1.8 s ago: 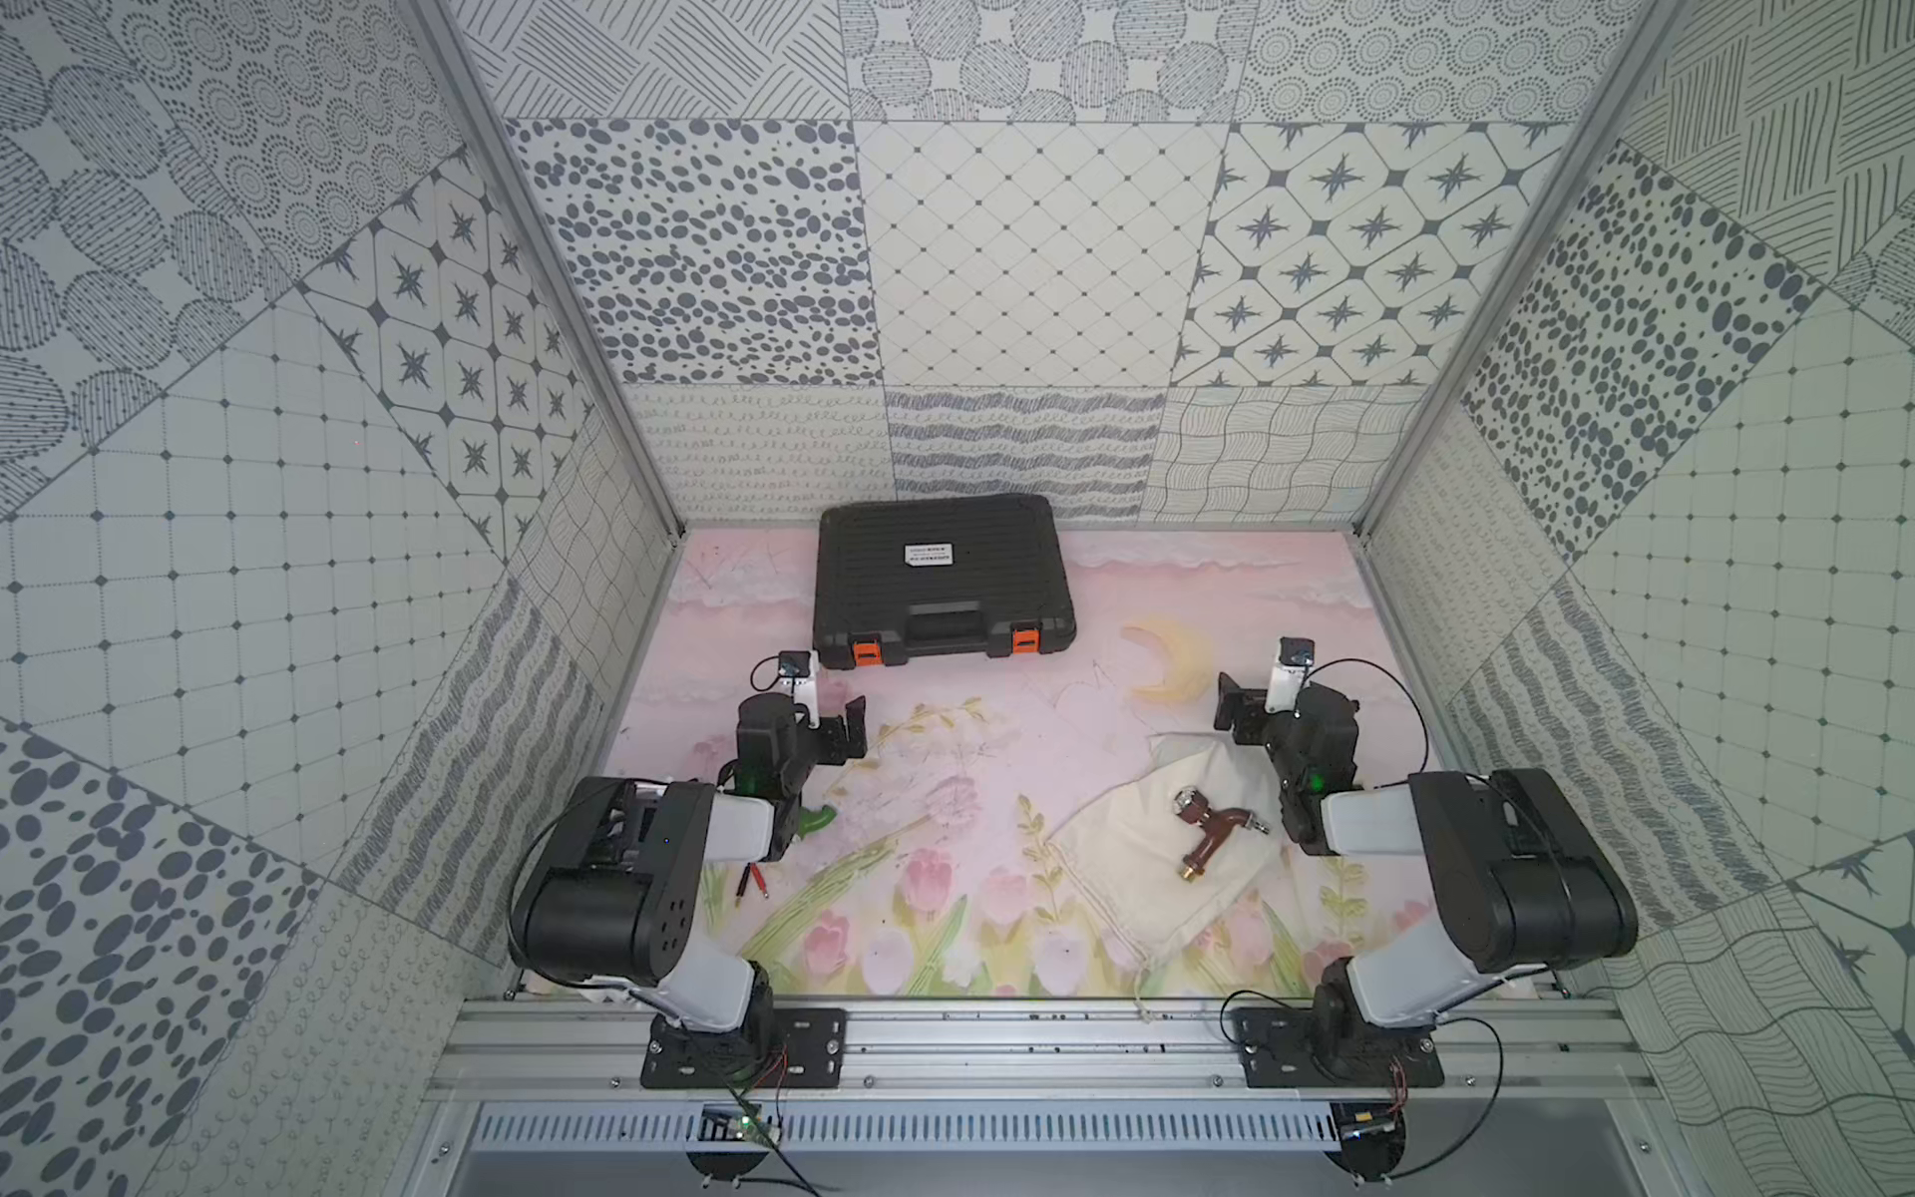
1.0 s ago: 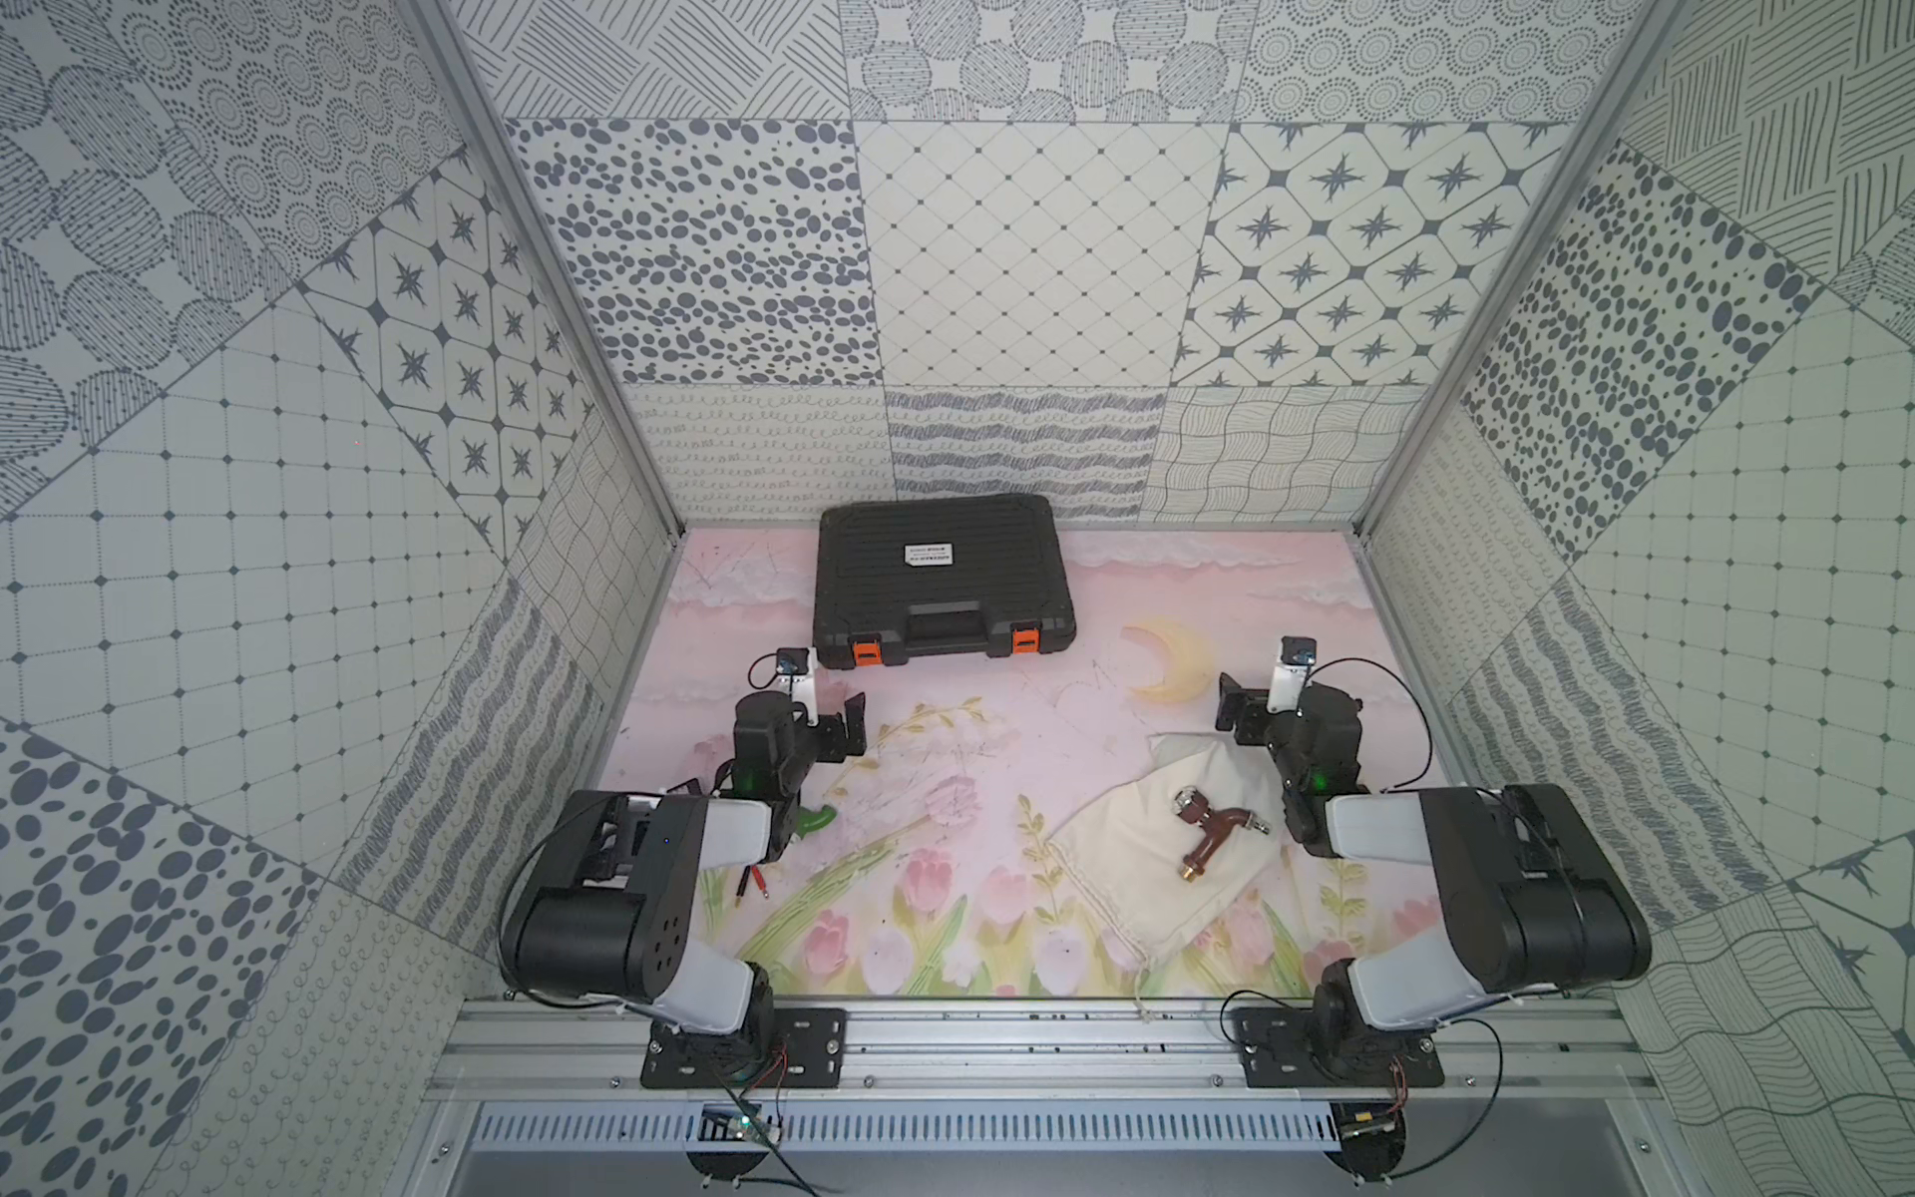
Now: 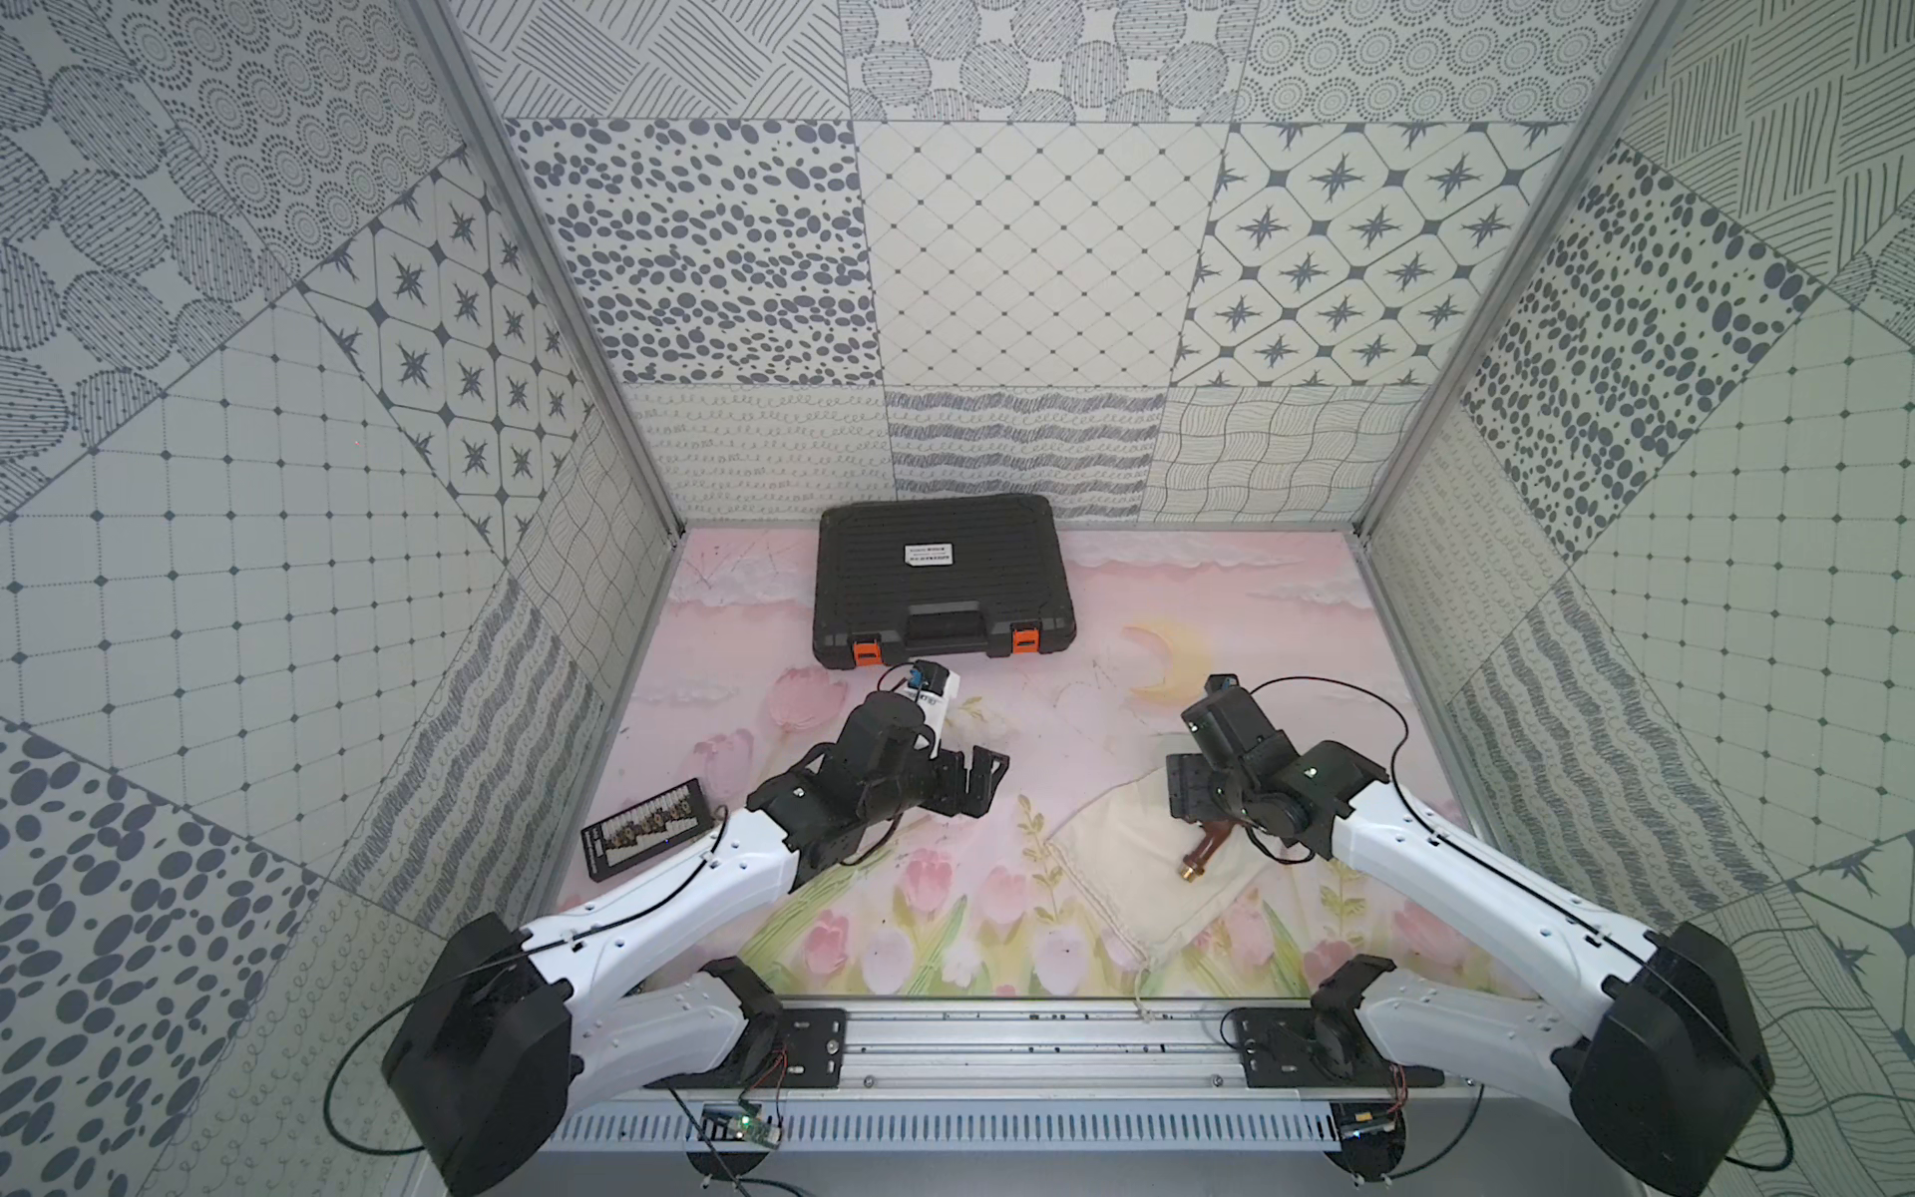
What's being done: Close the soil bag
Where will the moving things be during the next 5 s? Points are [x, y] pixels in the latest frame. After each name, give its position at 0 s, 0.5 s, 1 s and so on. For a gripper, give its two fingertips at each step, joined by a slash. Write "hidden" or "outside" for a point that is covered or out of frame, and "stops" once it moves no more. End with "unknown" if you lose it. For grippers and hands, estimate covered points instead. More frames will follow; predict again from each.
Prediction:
cream cloth drawstring bag: [1179, 844] [1179, 844] [1179, 844] [1179, 844] [1179, 844] [1179, 844] [1179, 844] [1181, 842] [1157, 820] [1119, 776] [1099, 752]
maroon plastic faucet: [1215, 829] [1215, 829] [1214, 829] [1207, 826] [1187, 691] [1147, 634] [1123, 630] stops
robot's left gripper: [939, 743]/[1005, 761] [957, 764]/[1024, 785] [958, 767]/[1024, 788] [955, 763]/[1022, 784] [935, 763]/[1004, 780] [931, 769]/[998, 783] [997, 788]/[1048, 807] [1075, 829]/[1102, 848] [1074, 807]/[1075, 808] [1050, 696]/[1051, 696] [1070, 663]/[1071, 664]
robot's right gripper: [1176, 780]/[1242, 778] [1162, 798]/[1217, 787] [1165, 814]/[1220, 799] [1178, 811]/[1210, 800] [1179, 671]/[1213, 666] [1114, 613]/[1141, 613] [1128, 617]/[1178, 621] [1200, 689]/[1271, 698] [1185, 696]/[1256, 702] [1105, 725]/[1169, 704] [1063, 697]/[1101, 673]

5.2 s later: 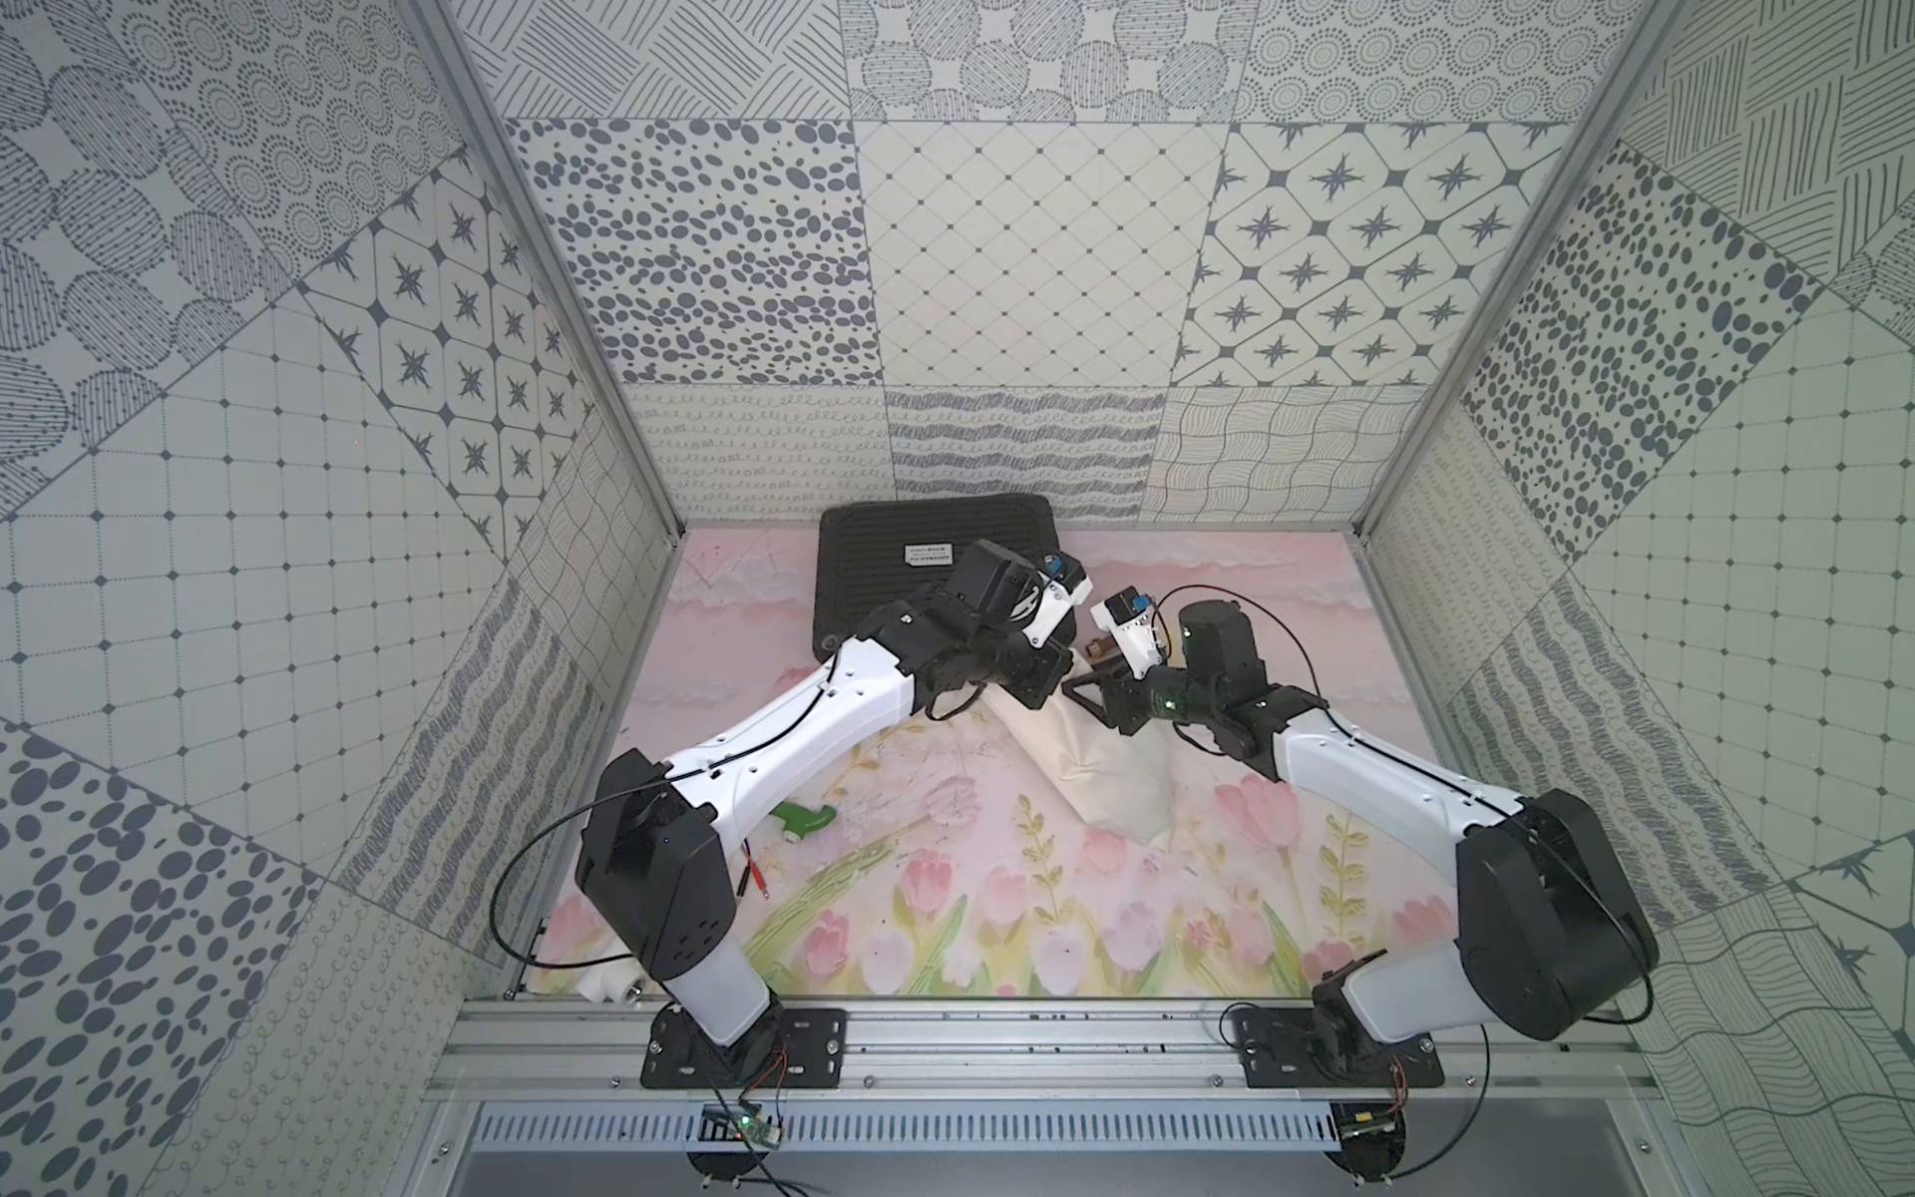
cream cloth drawstring bag: [1095, 748] [1075, 714] [1067, 708] [1072, 718] [1063, 703] [1050, 691] [1052, 712] stops
robot's left gripper: [1069, 665]/[1070, 666] [976, 695]/[1034, 718] [966, 707]/[1010, 694] [1024, 657]/[1044, 646] [1039, 625]/[1040, 625] [1070, 639]/[1071, 640] [1068, 668]/[1069, 669] [1045, 653]/[1062, 671] [997, 606]/[1036, 644] [1018, 594]/[1037, 616] [1016, 597]/[1044, 639]
robot's right gripper: [1061, 690]/[1076, 679] [1075, 663]/[1076, 662] [1078, 665]/[1079, 665] [1074, 677]/[1075, 676] [1094, 685]/[1111, 674] [1099, 650]/[1148, 609] [1073, 668]/[1102, 636] [1077, 650]/[1078, 648] stops

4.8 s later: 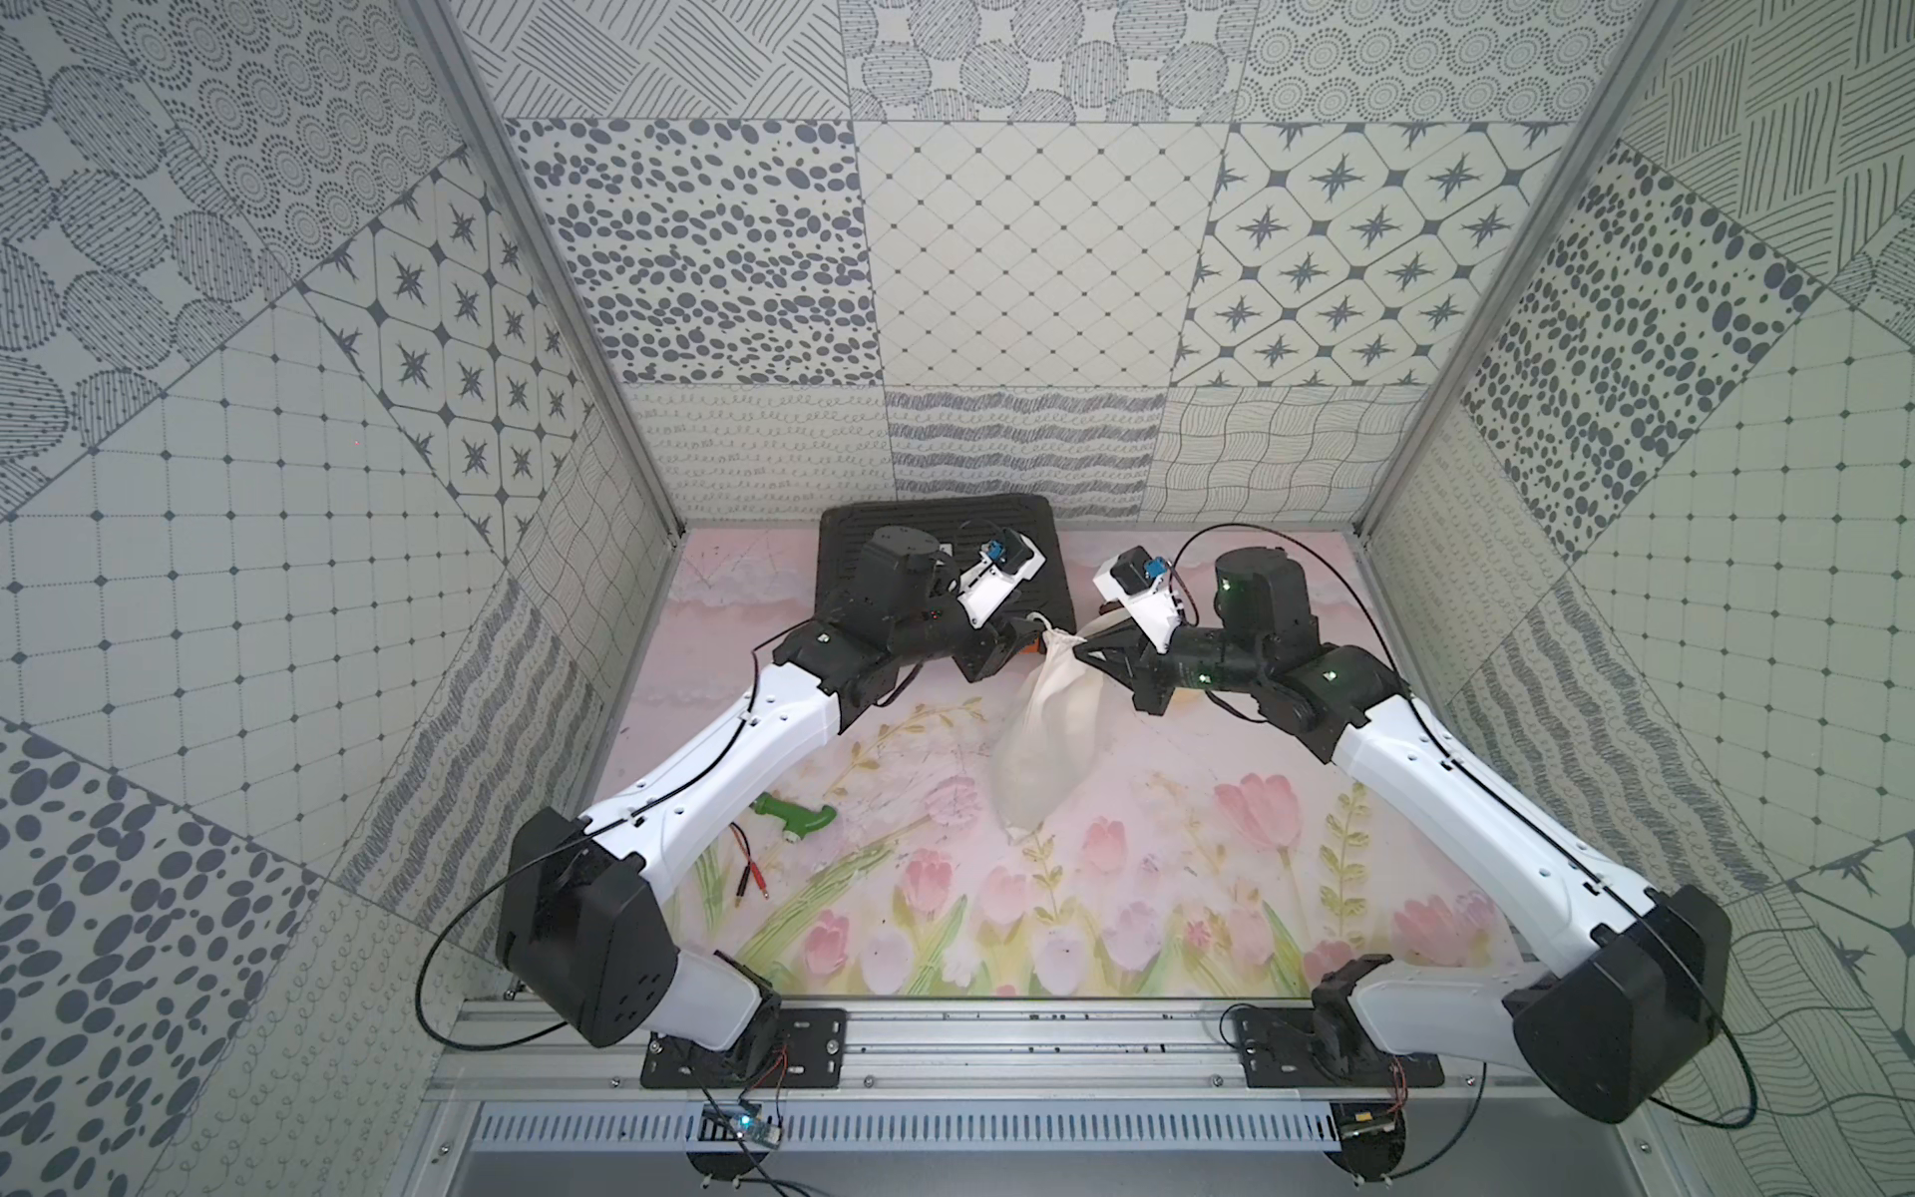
cream cloth drawstring bag: [1050, 721] [1050, 721] [1041, 714] [1038, 715] [1035, 712] [1024, 704] [1026, 709] [1017, 704] [1008, 701] [992, 697] [975, 689]
robot's left gripper: [1019, 596]/[1044, 629] [1025, 601]/[1047, 646] [1046, 618]/[1046, 619] [1033, 611]/[1034, 612] [1011, 607]/[1012, 608] [975, 603]/[976, 604] [982, 604]/[983, 604] [987, 602]/[988, 603] [954, 617]/[955, 618] [890, 600]/[891, 600] [909, 587]/[910, 588]
robot's right gripper: [1074, 653]/[1075, 651] [1072, 657]/[1074, 655] [1071, 661]/[1075, 654] [1020, 667]/[1048, 609] [993, 625]/[1005, 604] [1052, 632]/[1061, 622] [1014, 654]/[1037, 615] [962, 638]/[976, 606] [992, 620]/[996, 614] [1069, 647]/[1082, 633] [986, 650]/[1012, 600]

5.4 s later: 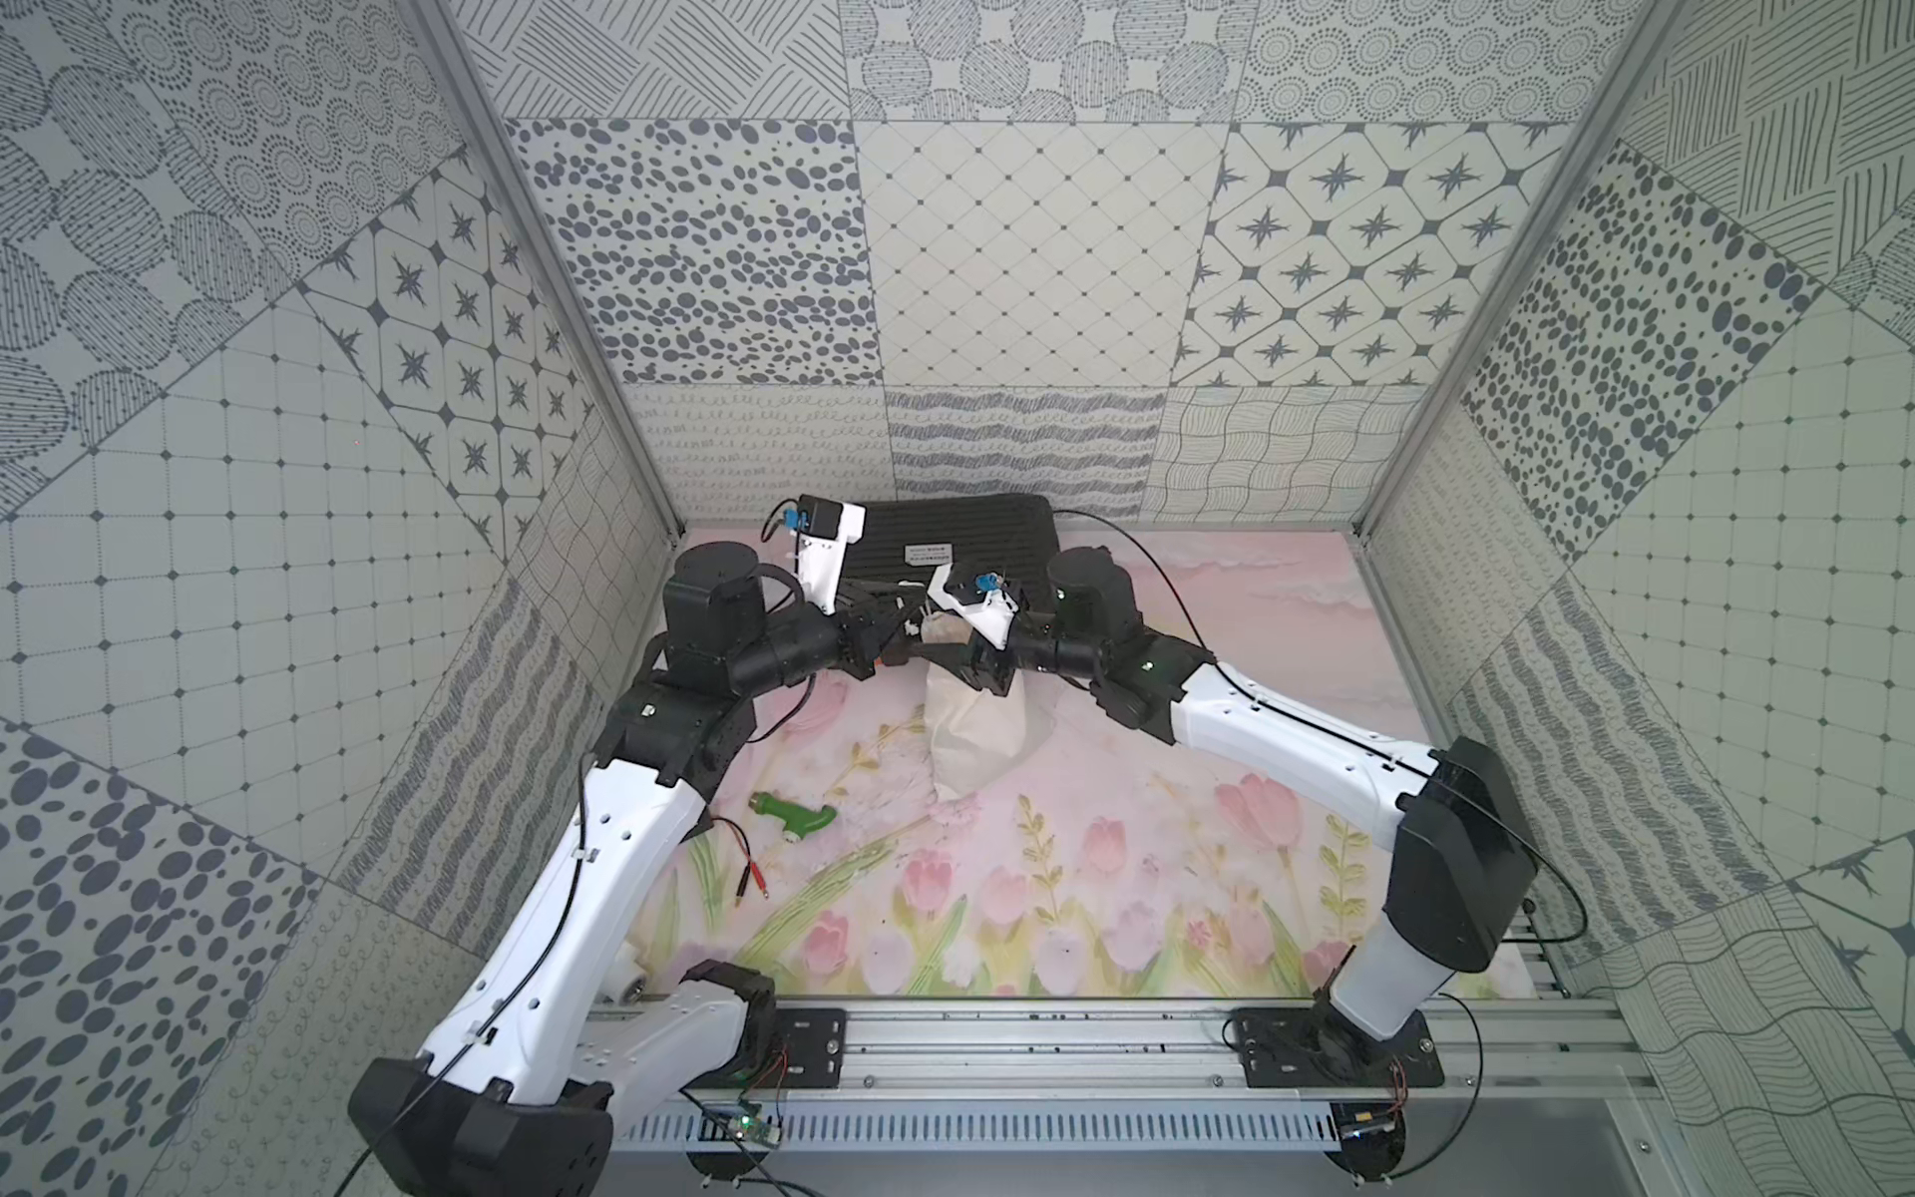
cream cloth drawstring bag: [981, 697] [983, 701] [989, 703] [999, 692] [1076, 666] [1109, 651] [1087, 651] [1073, 658] [1068, 673] [1073, 680] [1080, 684]
robot's left gripper: [921, 592]/[922, 592] [931, 603]/[932, 604] [897, 617]/[898, 617] [903, 613]/[904, 613] [969, 519]/[970, 519] [944, 621]/[945, 621] [896, 616]/[897, 616] [914, 624]/[915, 625] [910, 630]/[911, 631] [887, 649]/[889, 649] [876, 658]/[877, 658]
robot's right gripper: [914, 650]/[929, 608] [907, 609]/[911, 600] [963, 618]/[965, 614] [1026, 608]/[1028, 605] [1109, 534]/[1112, 531] [1079, 628]/[1084, 625] [1164, 683]/[1184, 675] [1038, 656]/[1078, 607] [951, 652]/[964, 611] [977, 624]/[979, 621] [1009, 632]/[1012, 624]

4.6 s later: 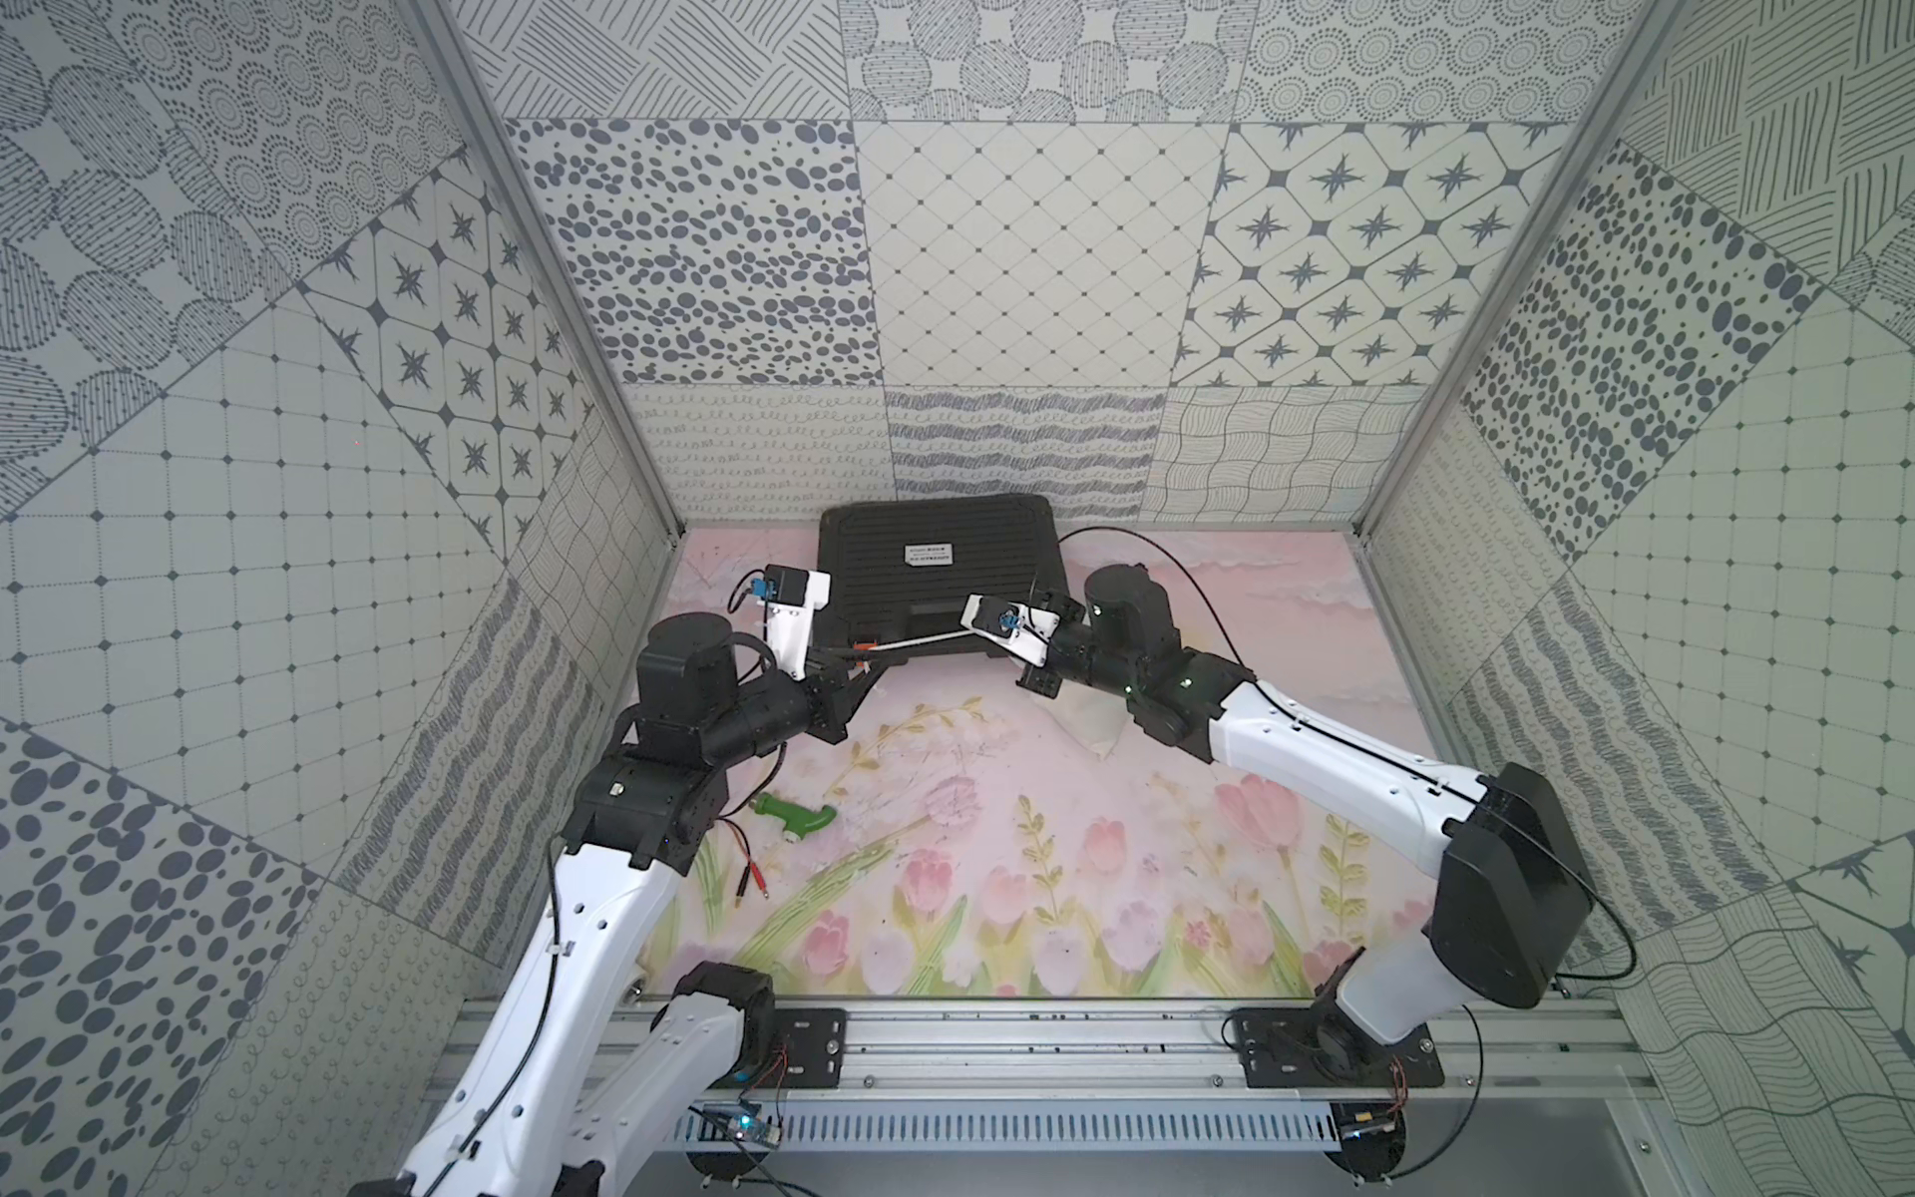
cream cloth drawstring bag: [1074, 682] [1082, 685] [1081, 688] [1078, 691] [1073, 691] [1069, 689] [1052, 684] [1037, 689] stops
robot's left gripper: [880, 653]/[881, 653] [875, 657]/[876, 657] [892, 651]/[892, 651] [942, 643]/[943, 643] [935, 628]/[936, 628] [928, 622]/[929, 622] [893, 632]/[895, 632] [885, 601]/[886, 601] stops
robot's right gripper: [988, 627]/[989, 623] [1006, 631]/[1010, 623] [1029, 632]/[1033, 625] [1056, 681]/[1075, 650] [1006, 667]/[1032, 612] [987, 659]/[988, 655] [992, 632]/[993, 628] [1045, 685]/[1052, 667] [974, 683]/[985, 632] [934, 682]/[941, 648] [929, 671]/[933, 654]

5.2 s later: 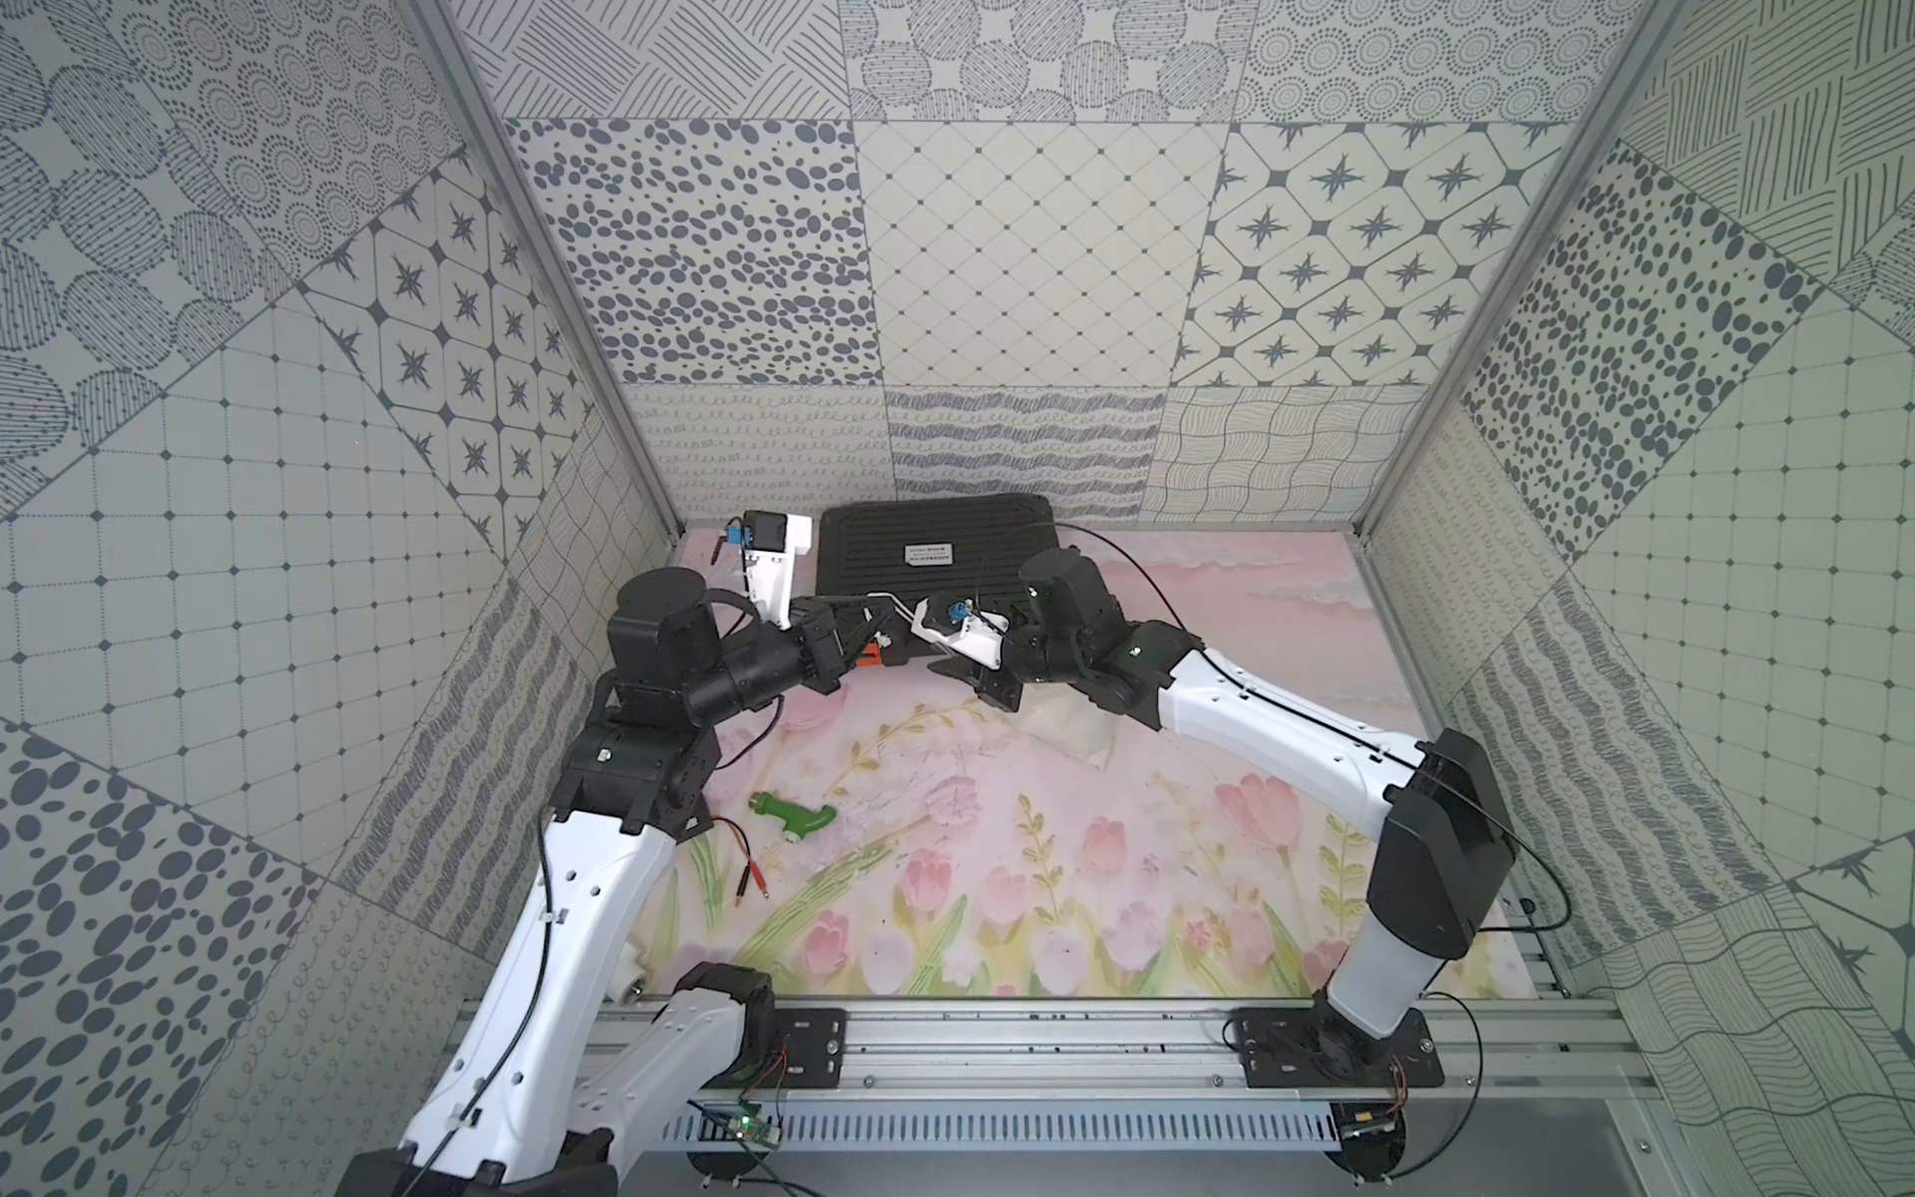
cream cloth drawstring bag: [1035, 694] [1035, 694] [1042, 696] [1043, 697] [1047, 692] [1074, 676] [1108, 661] [1106, 674] [1080, 694] [1068, 690] [1056, 682]
robot's left gripper: [889, 602]/[890, 602] [889, 602]/[890, 602] [883, 609]/[884, 609] [864, 634]/[865, 634] [854, 630]/[855, 629] [896, 606]/[896, 606] [985, 587]/[986, 587] [974, 606]/[975, 606] [876, 629]/[877, 629] [865, 619]/[865, 618] [953, 611]/[953, 611]
robot's right gripper: [928, 671]/[933, 653] [928, 667]/[932, 653] [955, 649]/[956, 646] [974, 639]/[976, 633] [972, 636]/[975, 627] [1044, 583]/[1048, 575] [1140, 564]/[1146, 557] [1128, 584]/[1135, 576] [1008, 627]/[1017, 615] [1045, 654]/[1067, 628] [1033, 671]/[1072, 608]

